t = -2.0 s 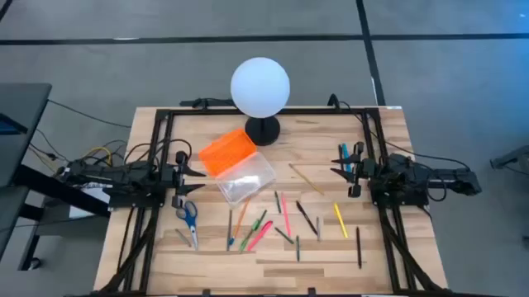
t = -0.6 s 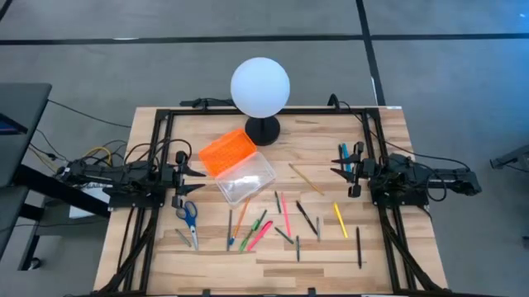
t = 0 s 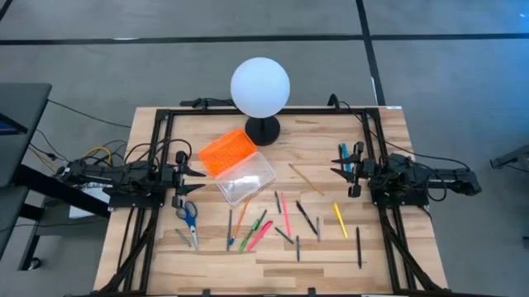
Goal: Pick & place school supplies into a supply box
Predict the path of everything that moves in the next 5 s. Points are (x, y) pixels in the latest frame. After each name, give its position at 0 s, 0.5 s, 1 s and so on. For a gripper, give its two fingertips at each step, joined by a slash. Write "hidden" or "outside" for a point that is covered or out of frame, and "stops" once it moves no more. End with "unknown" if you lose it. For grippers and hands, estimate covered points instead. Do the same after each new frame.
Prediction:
robot's left gripper: (207, 176)/(206, 184) (207, 176)/(206, 184) (206, 177)/(205, 185) (207, 173)/(206, 180) (206, 173)/(206, 181) (181, 158)/(181, 167) (204, 159)/(203, 168) (234, 193)/(231, 201) (236, 214)/(234, 221) (233, 217)/(233, 225) (233, 217)/(232, 225)
robot's right gripper: (330, 168)/(331, 162) (330, 169)/(331, 162) (331, 169)/(331, 163) (332, 167)/(332, 161) (333, 168)/(333, 162) (335, 154)/(335, 147) (315, 147)/(316, 140) (295, 161)/(295, 154) (293, 166)/(295, 160) (324, 155)/(328, 152) (343, 155)/(349, 152)

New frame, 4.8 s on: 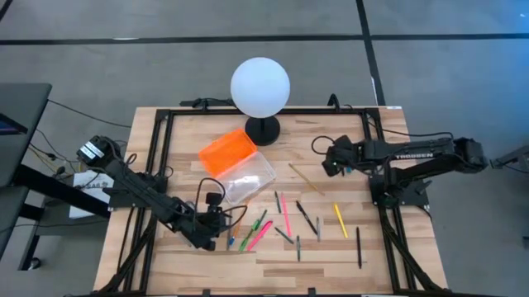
blue marker: (346, 158) (346, 158) (346, 158) (347, 158) (348, 158) (348, 158) (348, 158) (348, 158) (341, 158) (324, 158) (306, 157)
robot's right gripper: (337, 156)/(343, 153) (346, 154)/(351, 152) (345, 156)/(350, 154) (345, 159)/(350, 157) (346, 160)/(348, 159) (346, 161)/(348, 160) (345, 161)/(347, 159) (345, 160)/(347, 159) (345, 159)/(347, 158) (342, 156)/(344, 155) (312, 157)/(313, 156)

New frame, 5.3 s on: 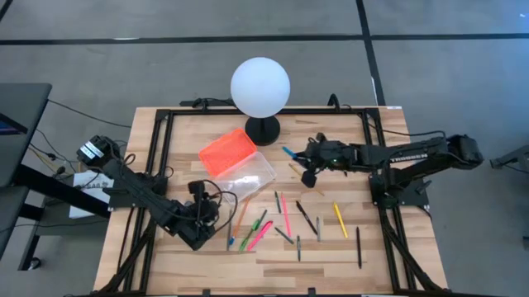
blue marker: (296, 157) (280, 161) (263, 166) (250, 169) stops
robot's left gripper: (219, 196)/(221, 203) (205, 193)/(208, 199) (201, 199)/(204, 206) (200, 202)/(203, 208) (201, 202)/(203, 209) (201, 206)/(204, 213) (197, 207)/(201, 213) (178, 203)/(185, 206) (181, 209)/(188, 212) stops
robot's right gripper: (292, 158)/(293, 156) (256, 167)/(256, 165) (250, 179)/(249, 177) (251, 170)/(250, 167) (251, 173)/(250, 166) (264, 177)/(263, 170) (289, 169)/(289, 162) (300, 170)/(301, 164) (302, 178)/(302, 171) stops

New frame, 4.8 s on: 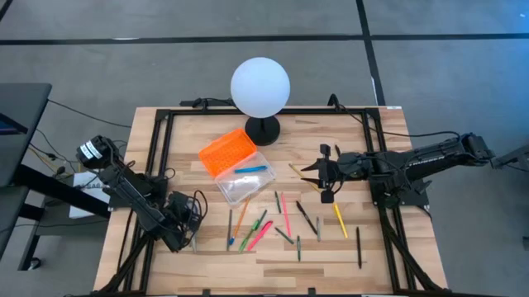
robot's left gripper: (186, 209)/(192, 212) (184, 211)/(190, 214) (185, 213)/(191, 216) (182, 212)/(188, 215) (184, 213)/(190, 217) (196, 213)/(202, 217) (200, 215)/(204, 220) (206, 214)/(210, 219) (212, 212)/(215, 216) stops

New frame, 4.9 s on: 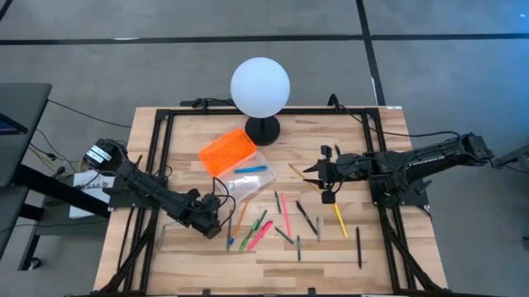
blue-handled scissors: (192, 219) hidden hidden (241, 179) (245, 177) (247, 178) stops
robot's left gripper: (214, 211)/(216, 214) (221, 208)/(223, 211) (233, 190)/(235, 194) (257, 167)/(259, 171) (261, 166)/(263, 169) (261, 165)/(264, 171) (256, 175)/(258, 183) (226, 194)/(230, 201) (217, 206)/(221, 213) (212, 208)/(216, 215) (210, 207)/(214, 214)
robot's right gripper: (303, 179)/(303, 172) (303, 179)/(303, 173) (303, 180)/(303, 173) (304, 180)/(304, 173) (305, 180)/(305, 174) (304, 182)/(304, 175) (303, 179)/(303, 173) (302, 176)/(304, 171) (304, 179)/(306, 174) (310, 180)/(312, 175) (312, 182)/(312, 181)

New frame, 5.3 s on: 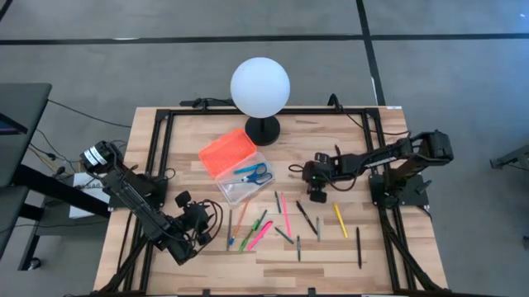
yellow wooden pencil: (307, 179) (297, 178) (288, 178) (275, 179) (255, 183) (247, 184) stops
robot's left gripper: (210, 207)/(214, 214) (210, 207)/(214, 214) (210, 207)/(214, 214) (210, 207)/(214, 214) (210, 207)/(214, 214) (210, 208)/(213, 215) (210, 207)/(213, 215) (206, 210)/(210, 216) (188, 222)/(194, 225) (169, 229)/(176, 232) (163, 225)/(169, 228)
robot's right gripper: (312, 183)/(312, 183) (305, 185)/(305, 185) (295, 182)/(295, 182) (275, 181)/(275, 181) (253, 179)/(253, 179) (248, 173)/(248, 173) (249, 175)/(249, 173) (251, 176)/(251, 171) (263, 178)/(263, 173) (271, 181)/(271, 176) (271, 181)/(270, 176)

